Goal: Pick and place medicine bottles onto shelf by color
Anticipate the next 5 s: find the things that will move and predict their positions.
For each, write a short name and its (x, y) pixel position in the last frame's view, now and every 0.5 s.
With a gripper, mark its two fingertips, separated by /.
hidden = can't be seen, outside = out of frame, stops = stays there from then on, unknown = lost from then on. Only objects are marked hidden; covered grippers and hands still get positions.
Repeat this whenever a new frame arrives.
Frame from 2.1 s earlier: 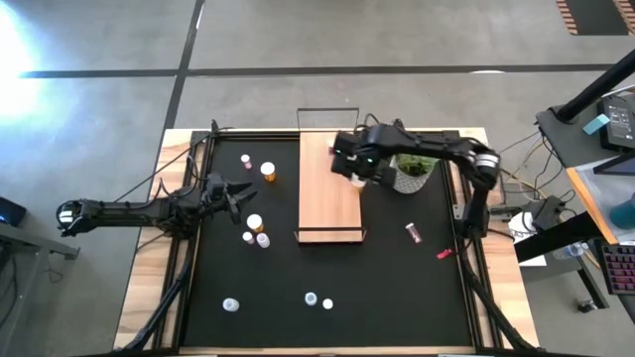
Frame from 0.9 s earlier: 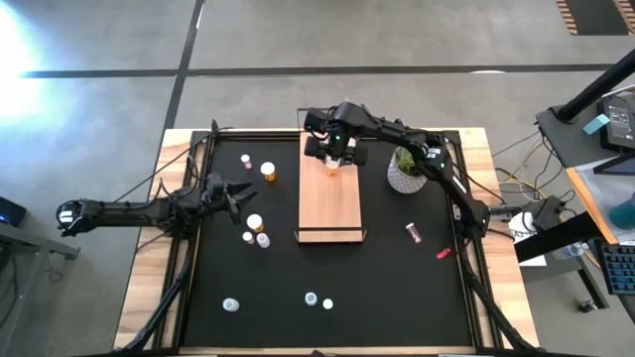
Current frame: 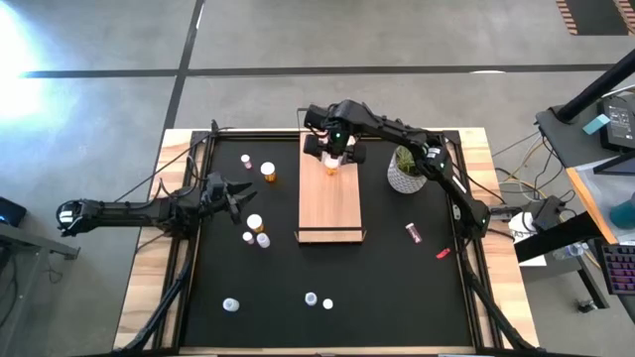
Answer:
right gripper: (320, 162)/(342, 165) (330, 152)/(354, 154) (389, 163)/(411, 167) (398, 196)/(415, 192) (407, 229)/(420, 217) (408, 237)/(422, 224) (408, 238)/(424, 227) (407, 239)/(424, 229) (407, 239)/(423, 229) stops

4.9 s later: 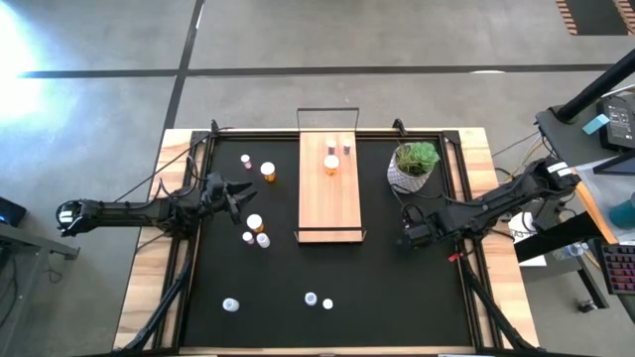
small pink bottle with white cap: hidden hidden hidden (392, 232) (383, 224) (376, 222) (372, 227) (363, 228) (352, 229) (336, 228) (322, 226)
left gripper: (257, 192)/(252, 182) (257, 192)/(252, 182) (257, 192)/(252, 182) (257, 192)/(252, 182) (252, 182)/(248, 174) (250, 179)/(248, 174) (254, 191)/(255, 188) (262, 201)/(263, 198) (278, 213)/(281, 210) (295, 225)/(297, 221) (302, 229)/(306, 224)
right gripper: (410, 237)/(420, 231) (411, 237)/(419, 232) (407, 239)/(415, 234) (393, 239)/(402, 234) (381, 231)/(390, 226) (374, 229)/(383, 223) (370, 235)/(379, 228) (361, 236)/(370, 230) (352, 237)/(360, 231) (337, 236)/(344, 229) (324, 233)/(330, 225)

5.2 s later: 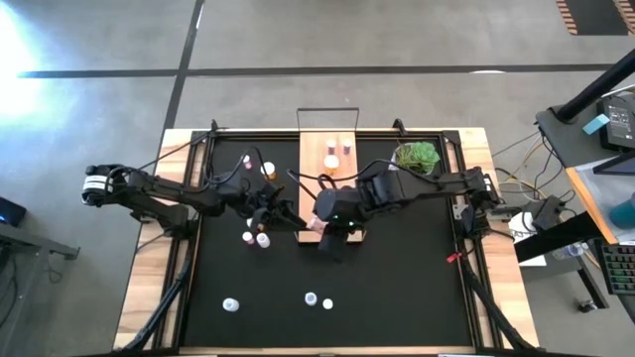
small pink bottle with white cap: (319, 225) (313, 223) (311, 220) (311, 217) (311, 217) (313, 216) (314, 196) (313, 180) hidden hidden hidden
left gripper: (304, 229)/(308, 223) (306, 223)/(311, 216) (305, 222)/(310, 214) (305, 220)/(309, 213) (306, 219)/(309, 213) (308, 218)/(311, 212) (310, 198)/(313, 193) (310, 184)/(314, 179) (309, 182)/(316, 179) stops
right gripper: (320, 232)/(326, 224) (315, 230)/(321, 222) (313, 226)/(319, 219) (313, 225)/(319, 217) (311, 227)/(322, 214) (326, 214)/(339, 198) (352, 198)/(367, 182) (368, 188)/(385, 175) (372, 178)/(391, 168) stops

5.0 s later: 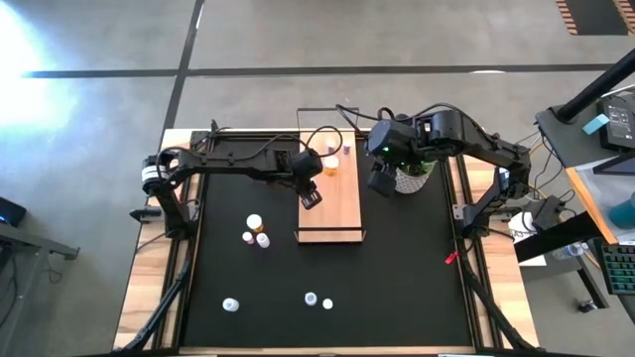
left gripper: (308, 185)/(316, 183) (308, 186)/(316, 184) (308, 185)/(316, 183) (308, 184)/(316, 182) (307, 184)/(317, 182) (304, 185)/(320, 182) (302, 185)/(321, 181) (301, 184)/(320, 180) (295, 183)/(315, 179) (274, 185)/(292, 179) (262, 182)/(280, 177)
right gripper: (375, 175)/(394, 165) (375, 175)/(394, 165) (375, 175)/(394, 165) (375, 175)/(394, 165) (375, 175)/(394, 165) (375, 175)/(394, 165) (375, 175)/(394, 165) (376, 175)/(395, 165) (377, 174)/(396, 164) (381, 172)/(399, 162) (389, 176)/(405, 163)

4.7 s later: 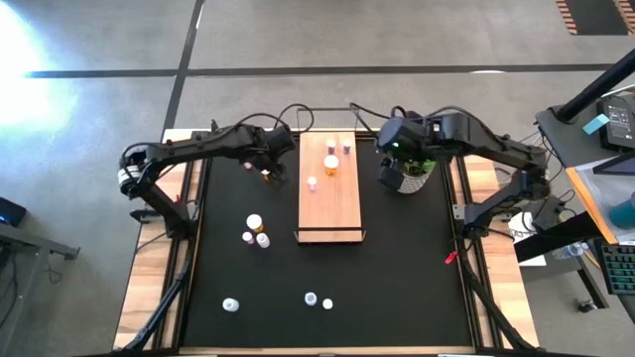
amber bottle with white cap: (268, 172) (268, 172) (268, 172) (268, 172) (271, 168) (273, 166) hidden (303, 163) (308, 165) stops
left gripper: (266, 185)/(283, 179) (260, 179)/(278, 175) (263, 181)/(280, 175) (262, 178)/(278, 171) (265, 175)/(279, 167) (271, 170)/(284, 162) (289, 165)/(302, 157) (298, 167)/(310, 160) (302, 169)/(315, 162) stops
right gripper: (382, 172)/(400, 161) (394, 179)/(409, 165) (402, 184)/(414, 167) stops

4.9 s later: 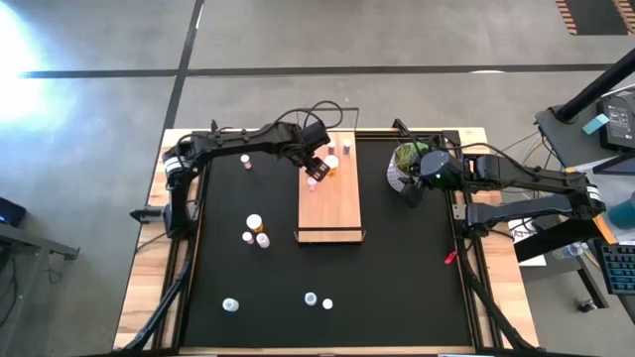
left gripper: (303, 170)/(316, 163) (302, 170)/(316, 162) (301, 169)/(318, 158) (300, 162)/(315, 149) (295, 156)/(309, 142) (284, 160)/(298, 146) (267, 166)/(282, 155) (254, 170)/(269, 160) (242, 174)/(256, 164) (241, 172)/(255, 161) (243, 169)/(254, 159)

